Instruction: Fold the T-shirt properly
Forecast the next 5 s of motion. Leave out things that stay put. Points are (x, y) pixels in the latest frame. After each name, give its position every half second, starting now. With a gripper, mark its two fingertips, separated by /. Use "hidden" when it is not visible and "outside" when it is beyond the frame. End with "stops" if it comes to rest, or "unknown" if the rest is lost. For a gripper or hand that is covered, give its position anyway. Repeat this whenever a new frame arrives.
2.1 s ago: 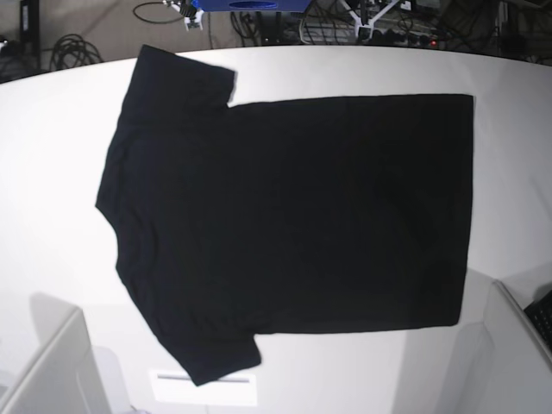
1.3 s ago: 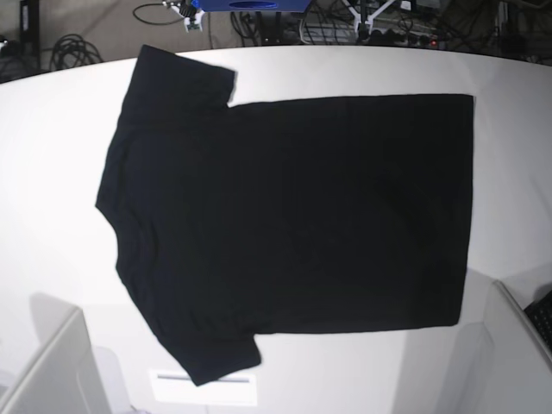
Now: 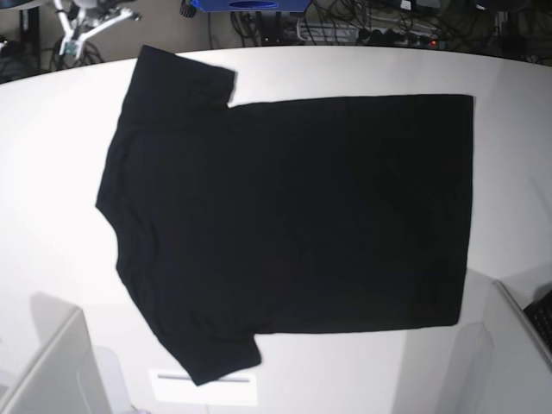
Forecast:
black T-shirt: (279, 215) (279, 215) (279, 215) (279, 215) (279, 215) (279, 215) (279, 215) (279, 216) (279, 216) (275, 195) (272, 182)
robot's left gripper: (472, 9)/(472, 9) (495, 50)/(494, 50) (508, 62)/(478, 64) (487, 84)/(472, 86) (526, 54)/(511, 56) (502, 88)/(486, 85) (491, 87)/(468, 87) (484, 98)/(460, 101) (475, 108)/(458, 112) (469, 101)/(468, 101) (476, 92)/(475, 92)
robot's right gripper: (89, 31)/(89, 31) (102, 102)/(102, 102) (120, 98)/(95, 92) (128, 110)/(106, 102) (131, 105)/(110, 98) (153, 107)/(131, 103) (148, 105)/(147, 105) (148, 105)/(147, 105) (148, 105)/(147, 105) (144, 100)/(143, 100) (126, 76)/(125, 76)

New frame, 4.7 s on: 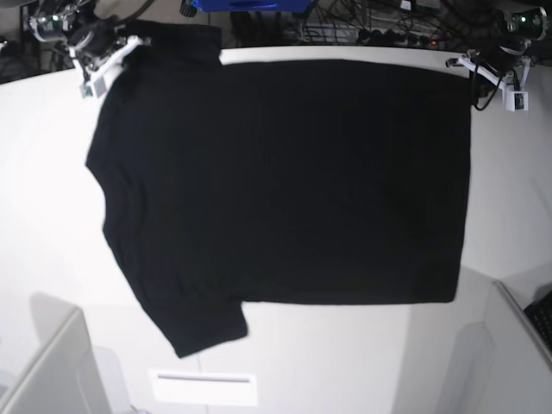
black T-shirt: (273, 182) (272, 182) (272, 216) (273, 221) (273, 225) (273, 225) (274, 224) (275, 224) (275, 224) (275, 224) (278, 194)
robot's left gripper: (474, 95)/(473, 95) (475, 106)/(474, 106) (478, 160)/(476, 160) (485, 201)/(484, 201) (460, 213)/(459, 213) (455, 210)/(454, 210) (513, 210)/(486, 218) (483, 143)/(462, 157) (473, 157)/(458, 168) (462, 163)/(461, 164) (471, 124)/(470, 124)
robot's right gripper: (133, 67)/(132, 67) (122, 100)/(121, 100) (110, 162)/(109, 162) (134, 199)/(133, 199) (144, 219)/(143, 219) (134, 221)/(133, 221) (126, 215)/(106, 212) (92, 138)/(79, 128) (105, 151)/(97, 136) (99, 158)/(92, 144) (89, 130)/(88, 129)

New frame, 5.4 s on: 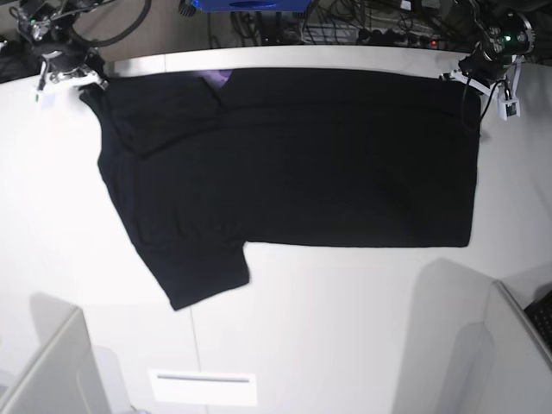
robot's left gripper: (473, 93)/(471, 93) (473, 80)/(472, 80) (474, 78)/(472, 78) (527, 64)/(507, 74) (539, 108)/(539, 108) (550, 142)/(550, 142) outside/(541, 141) outside/(540, 142) (543, 189)/(527, 194) (493, 220)/(478, 222) (485, 225)/(470, 228)
robot's right gripper: (94, 97)/(93, 96) (93, 91)/(92, 91) (93, 90)/(92, 89) (83, 111)/(68, 99) (101, 214)/(100, 213) (142, 302)/(122, 288) (164, 281)/(144, 268) (164, 273)/(153, 269) (160, 268)/(159, 268) stops

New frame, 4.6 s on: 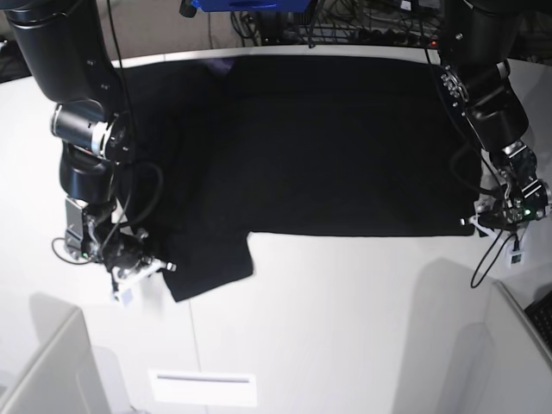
black T-shirt: (283, 154) (283, 154) (283, 154) (283, 154) (283, 154) (282, 154) (281, 155) (280, 154) (283, 144) (285, 132) (285, 122)
robot's left gripper: (493, 225)/(478, 228) (484, 227)/(469, 230) (483, 222)/(480, 222) (491, 229)/(491, 229) (500, 234)/(468, 242) (485, 236)/(457, 243) (461, 242)/(460, 243) (470, 234)/(469, 234) (480, 220)/(479, 220) (486, 201)/(485, 201) (489, 163)/(488, 163)
robot's right gripper: (160, 268)/(160, 268) (160, 268)/(160, 268) (160, 268)/(160, 268) (160, 268)/(160, 268) (160, 268)/(160, 268) (160, 268)/(160, 268) (151, 265)/(150, 264) (132, 275)/(132, 275) (114, 242)/(113, 242) (112, 208)/(111, 208) (124, 164)/(124, 164)

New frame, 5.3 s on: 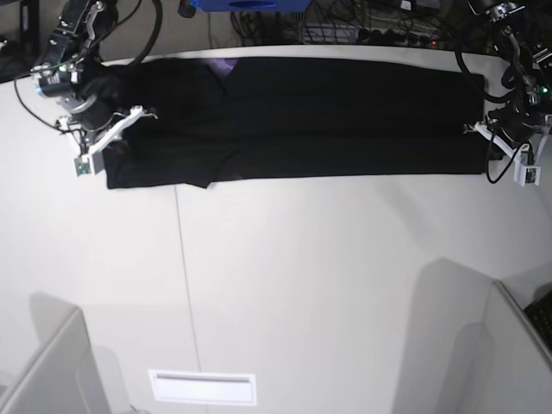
black T-shirt: (286, 120) (286, 112) (286, 111) (286, 111) (286, 111) (286, 111) (285, 120) (280, 142) (280, 142) (280, 142) (292, 145)
robot's left gripper: (489, 159)/(488, 159) (487, 147)/(485, 147) (484, 137)/(483, 137) (489, 134)/(482, 134) (518, 148)/(501, 149) (477, 159)/(477, 159) (455, 136)/(455, 136) (461, 168)/(461, 168) (497, 169)/(497, 169) (488, 149)/(467, 162) (466, 147)/(460, 150)
robot's right gripper: (125, 157)/(125, 157) (108, 127)/(108, 127) (110, 111)/(109, 111) (116, 109)/(107, 107) (101, 123)/(88, 121) (125, 133)/(125, 133) (130, 129)/(130, 129) (120, 156)/(120, 156) (109, 174)/(109, 174) (125, 176)/(125, 176) (125, 177)/(125, 177)

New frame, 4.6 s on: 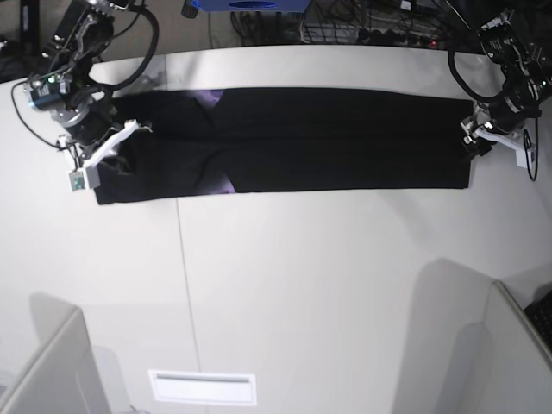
black T-shirt: (280, 142) (294, 145) (308, 147) (282, 146) (264, 145) stops
robot's left gripper: (481, 148)/(460, 160) (463, 147)/(461, 149) (492, 176)/(489, 176) (390, 157)/(386, 157) (337, 163)/(334, 163) (338, 164)/(335, 164) (341, 164)/(332, 164) (309, 159)/(285, 154) (483, 148)/(483, 148) (482, 146)/(481, 146) (451, 145)/(451, 145)
robot's right gripper: (127, 177)/(127, 177) (125, 176)/(125, 176) (125, 176)/(125, 176) (124, 178)/(124, 178) (124, 178)/(124, 178) (124, 178)/(124, 178) (124, 177)/(124, 177) (125, 177)/(125, 177) (115, 176)/(85, 170) (131, 166)/(111, 157) (150, 161)/(130, 153)

